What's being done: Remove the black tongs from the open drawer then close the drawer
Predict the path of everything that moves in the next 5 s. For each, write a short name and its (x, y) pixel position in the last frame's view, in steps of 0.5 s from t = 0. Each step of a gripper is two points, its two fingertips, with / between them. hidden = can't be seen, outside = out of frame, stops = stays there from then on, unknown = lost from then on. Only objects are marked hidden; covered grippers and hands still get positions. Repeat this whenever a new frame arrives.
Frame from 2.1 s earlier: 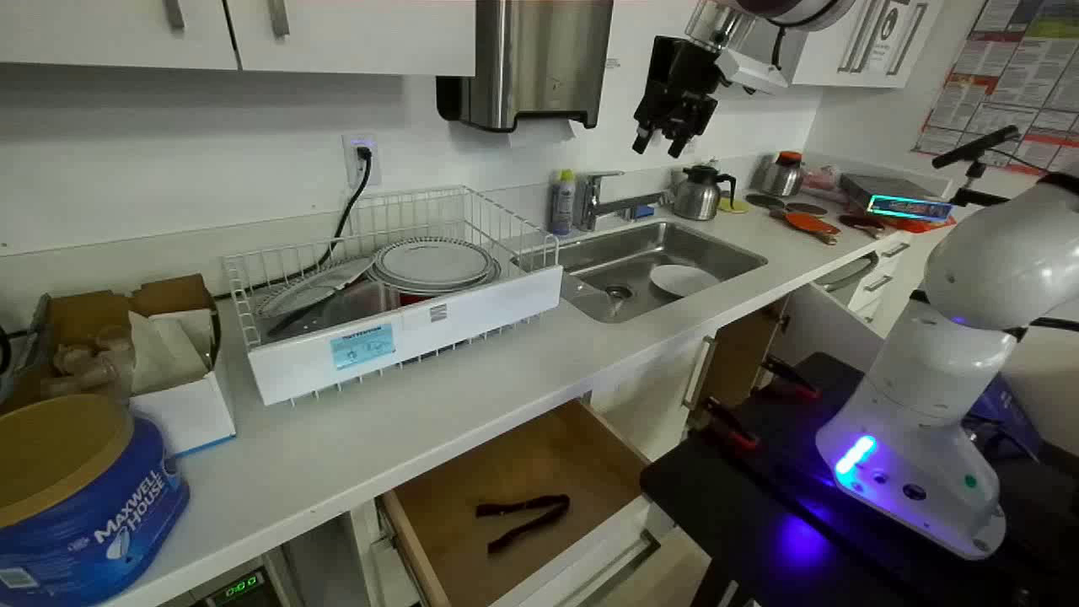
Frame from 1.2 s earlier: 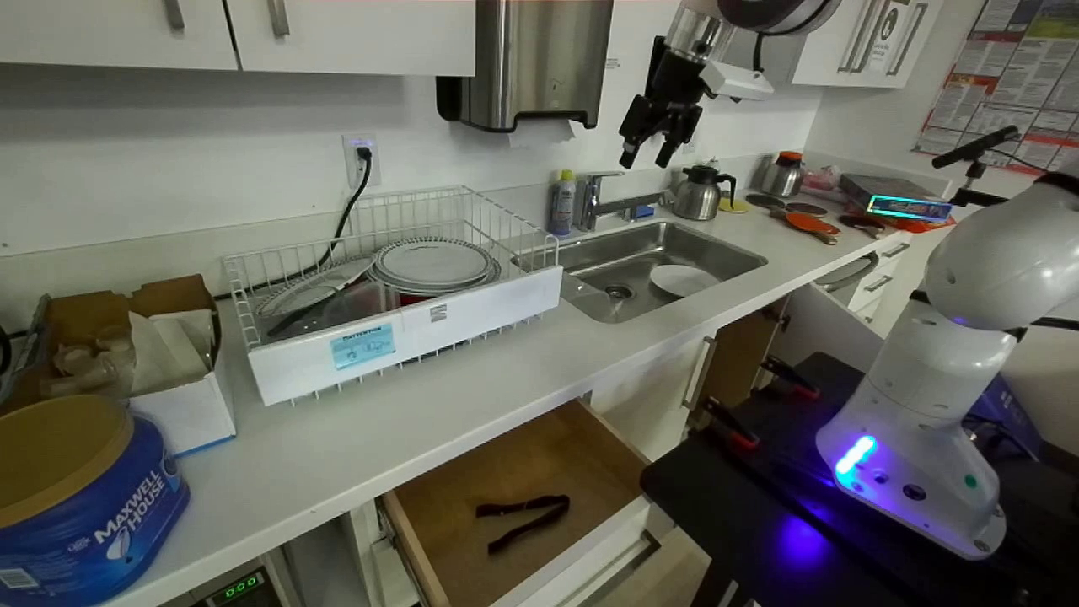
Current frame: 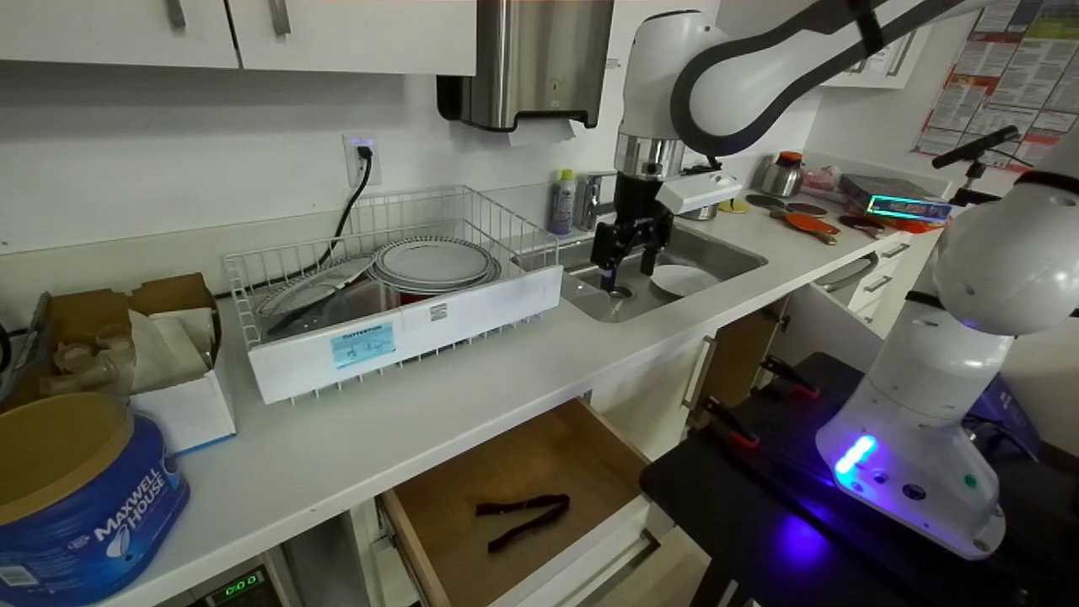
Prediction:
gripper: (643, 274)/(607, 288) (626, 299)/(594, 318) (571, 357)/(539, 378) (547, 411)/(514, 435) (551, 415)/(519, 443) (546, 447)/(517, 483) (546, 471)/(516, 509) (538, 479)/(507, 515) (534, 477)/(502, 512) (529, 479)/(497, 512) (516, 487)/(495, 509)

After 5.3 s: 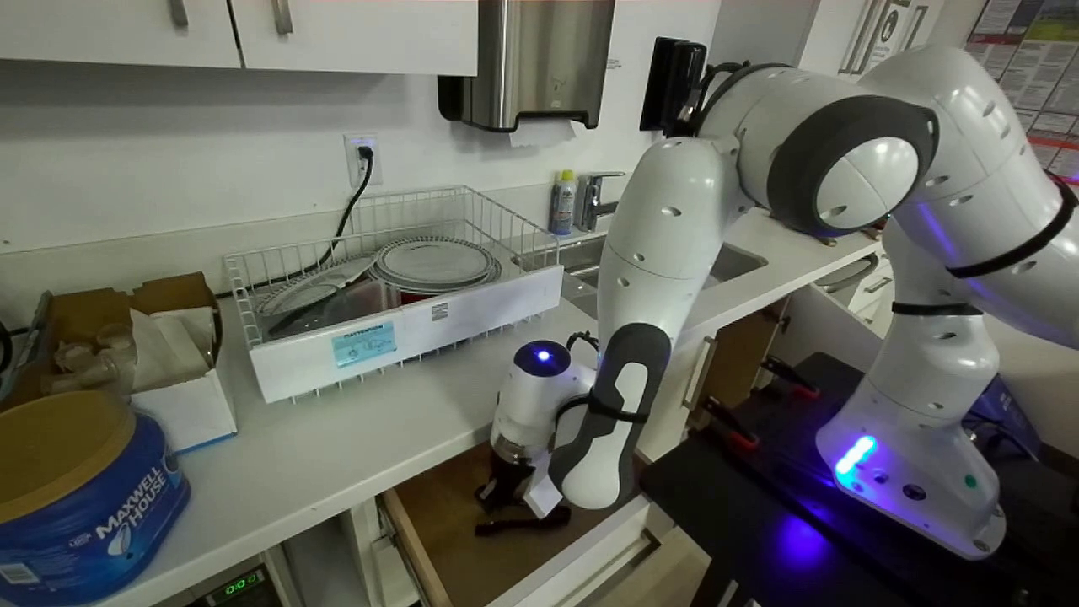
black tongs: (524, 514) (520, 521) (533, 518) (549, 472) (565, 427) (536, 381) (510, 344) (505, 360) (499, 373) (493, 382) (491, 384)
gripper: (505, 494)/(496, 503) (500, 499)/(496, 503) (511, 489)/(506, 494) (529, 428)/(525, 434) (538, 406)/(534, 413) (500, 373)/(497, 379) (482, 326)/(479, 331) (474, 341)/(473, 346) (471, 369)/(470, 374) (466, 368)/(466, 376) (457, 353)/(453, 382)

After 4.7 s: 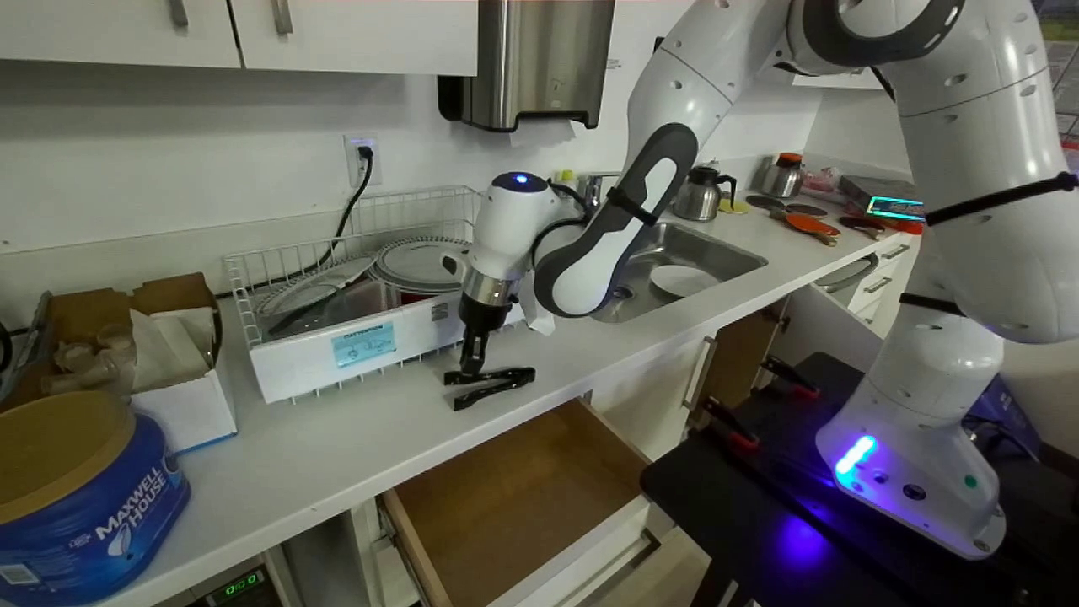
gripper: (465, 363)/(464, 379) (448, 348)/(440, 385) (440, 372)/(428, 423) (461, 405)/(450, 463) (475, 443)/(476, 514) (540, 595)/outside outside outside outside outside outside

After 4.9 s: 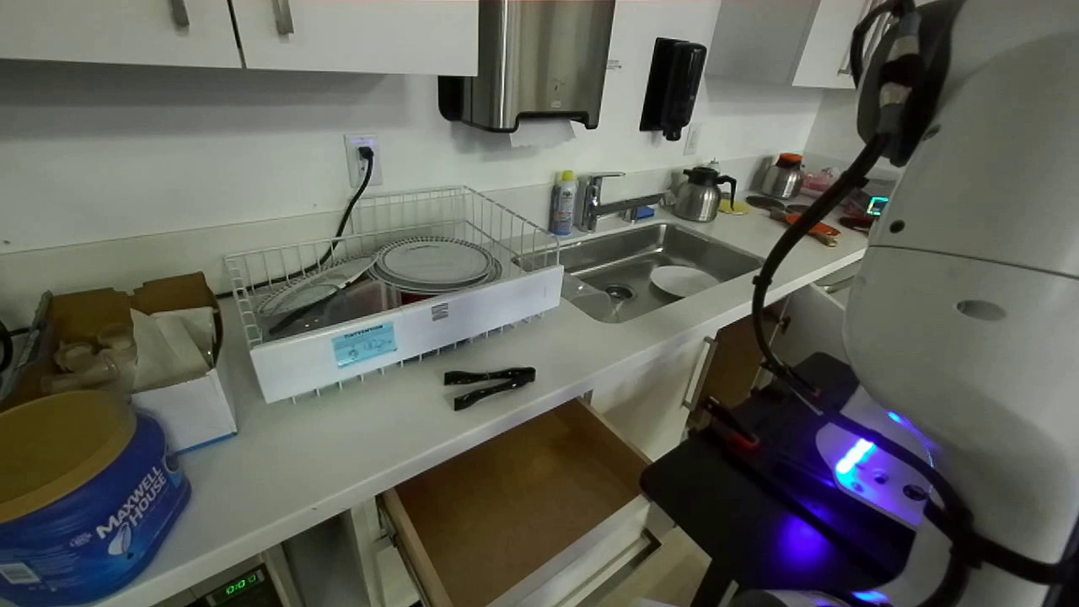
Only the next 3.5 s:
wooden drawer with white front: (519, 513) (515, 507) (510, 501) (501, 490) (484, 468) (467, 446) (462, 438) (462, 438)
gripper: outside outside (559, 595)/(559, 595) (539, 562)/(540, 562) (514, 520)/(514, 520) (488, 462)/(488, 463) (471, 474)/(472, 474) (515, 474)/(515, 474)

